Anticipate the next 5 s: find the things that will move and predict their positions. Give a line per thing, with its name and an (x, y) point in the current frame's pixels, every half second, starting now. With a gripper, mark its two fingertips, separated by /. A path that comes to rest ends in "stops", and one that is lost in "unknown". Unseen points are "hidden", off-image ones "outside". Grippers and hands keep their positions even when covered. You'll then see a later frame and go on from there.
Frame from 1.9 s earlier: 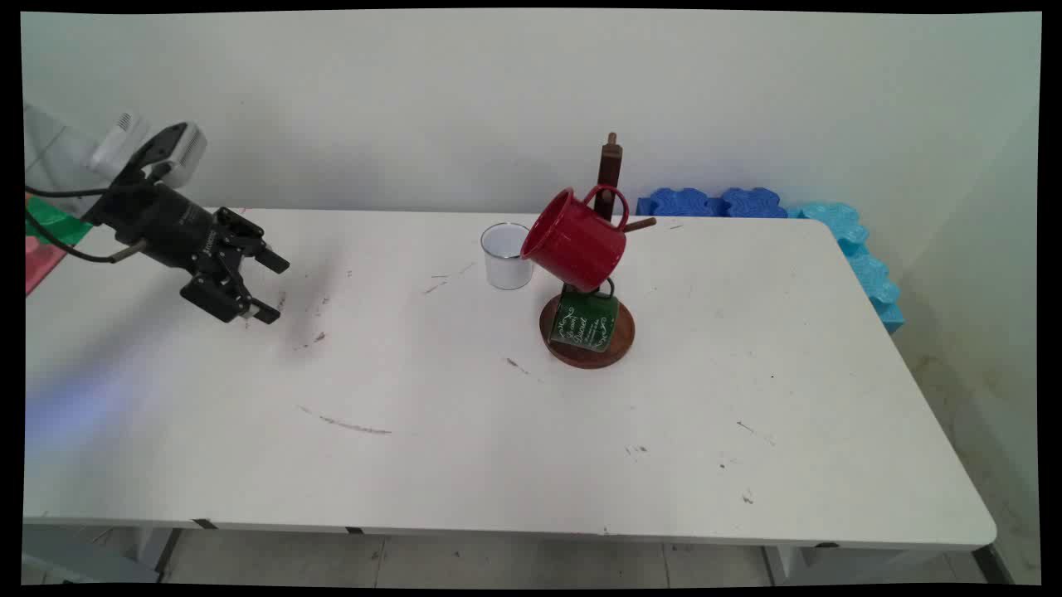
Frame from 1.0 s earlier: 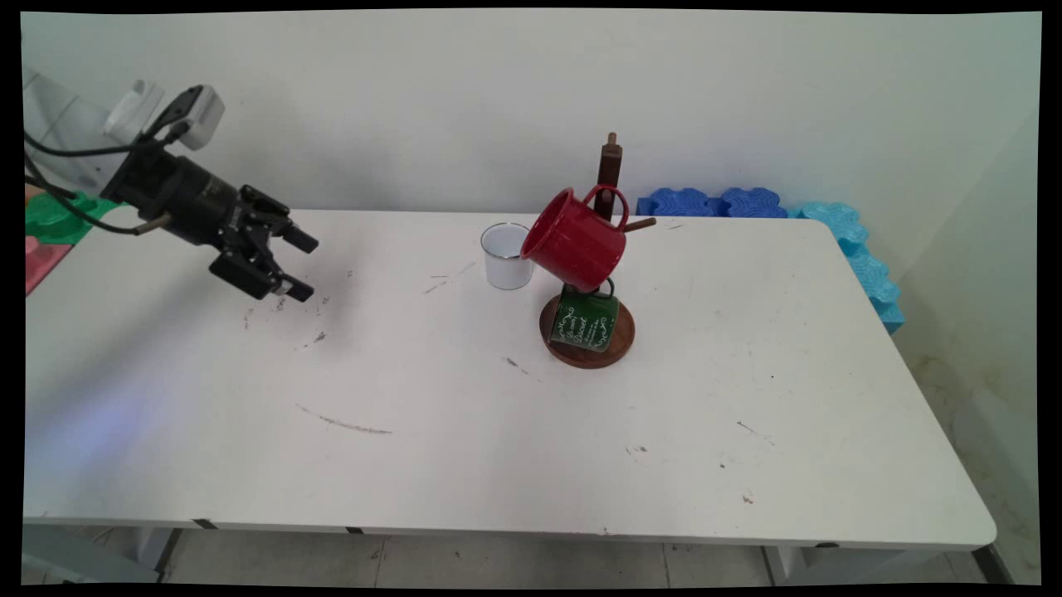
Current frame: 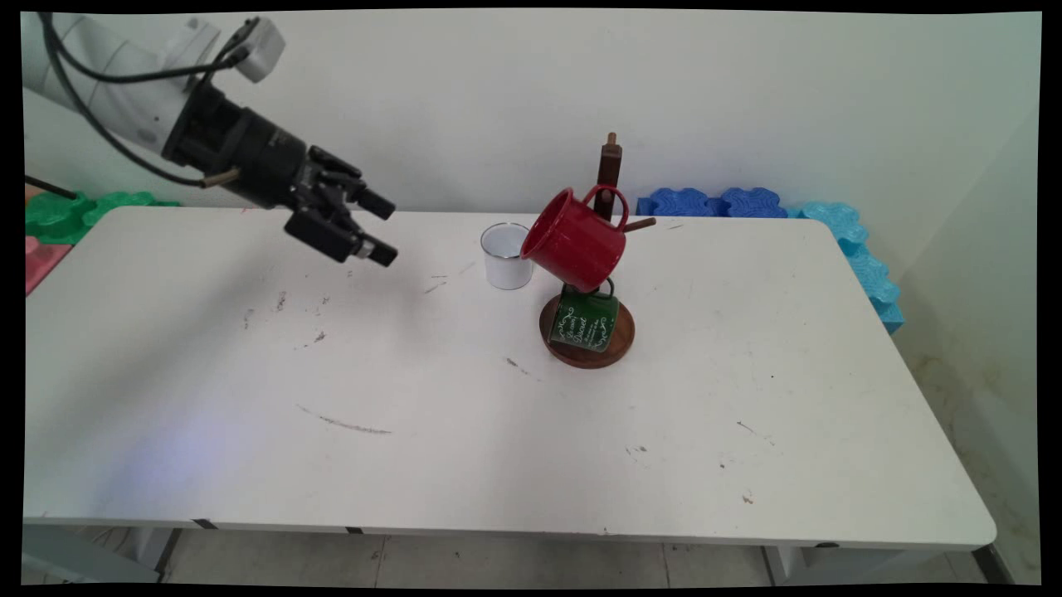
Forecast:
black robot gripper: (393, 259)/(393, 212) (449, 235)/(440, 193) (497, 216)/(481, 179) (524, 220)/(505, 187) (546, 226)/(524, 195) (565, 233)/(543, 205) (579, 240)/(556, 213) (583, 241)/(565, 219) (585, 239)/(572, 224) stops

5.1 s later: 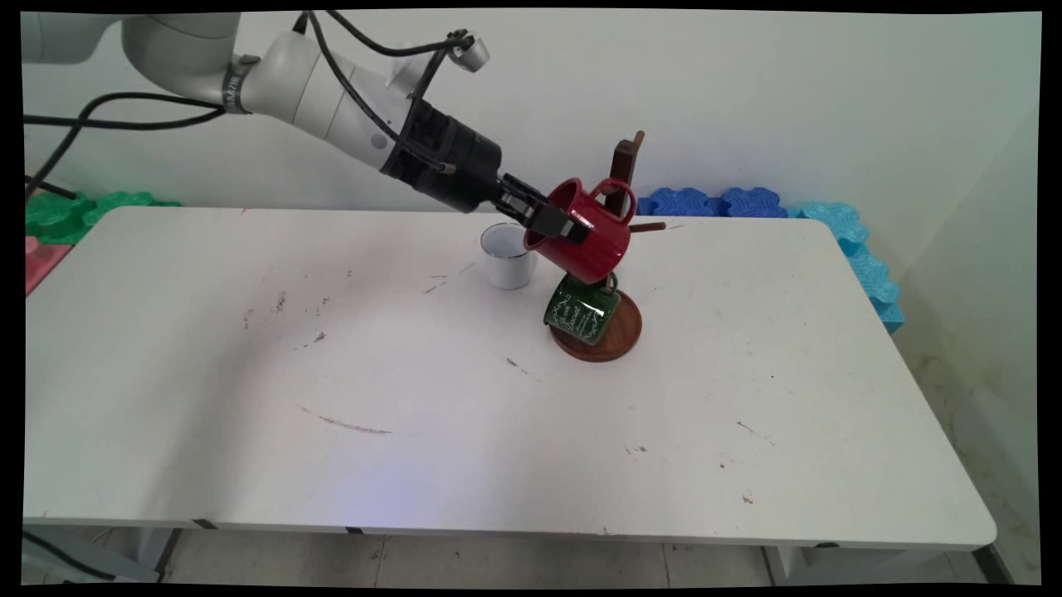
red mug: (581, 231) (585, 229) (587, 230) (588, 234) (590, 234) (594, 238) (590, 248) (576, 263) (539, 277) (476, 291) (444, 288)
black robot gripper: (586, 235)/(577, 227) (590, 234)/(582, 226) (593, 235)/(585, 227) (594, 239)/(586, 231) (597, 239)/(588, 231) (599, 244)/(590, 235) (595, 255)/(587, 245) (579, 273)/(571, 263) (537, 291)/(531, 281) (468, 307)/(465, 297) (435, 307)/(433, 297)

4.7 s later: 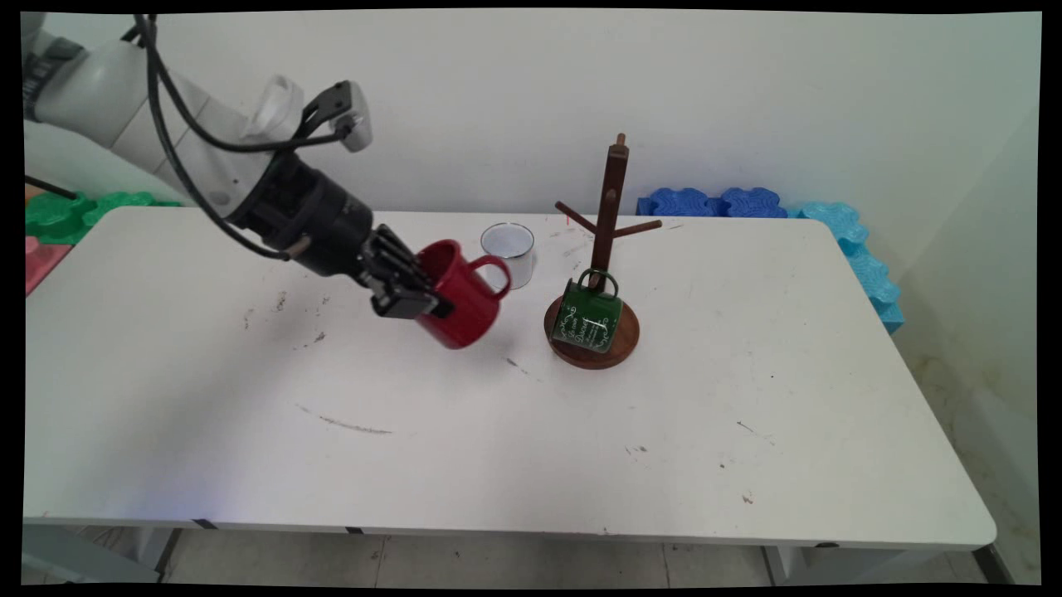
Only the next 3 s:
red mug: (458, 292) (437, 287) (419, 281) (425, 276) (434, 274) stops
black robot gripper: (450, 310)/(446, 300) (428, 306)/(427, 296) (411, 301)/(411, 291) (419, 296)/(419, 286) (427, 292)/(427, 282) stops

